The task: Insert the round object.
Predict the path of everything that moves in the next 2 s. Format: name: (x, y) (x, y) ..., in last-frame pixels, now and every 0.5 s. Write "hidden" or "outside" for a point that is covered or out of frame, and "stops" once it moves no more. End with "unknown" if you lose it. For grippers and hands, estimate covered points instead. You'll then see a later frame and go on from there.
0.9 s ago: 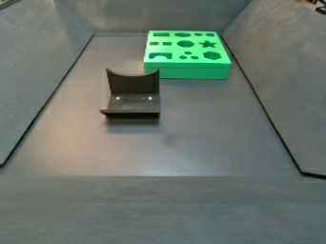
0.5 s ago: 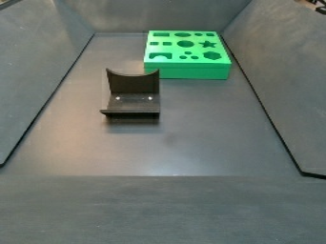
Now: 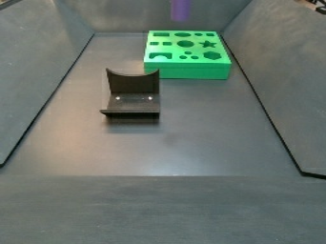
purple cylinder: (180, 1) (185, 20) (186, 22) (187, 24) (187, 26)

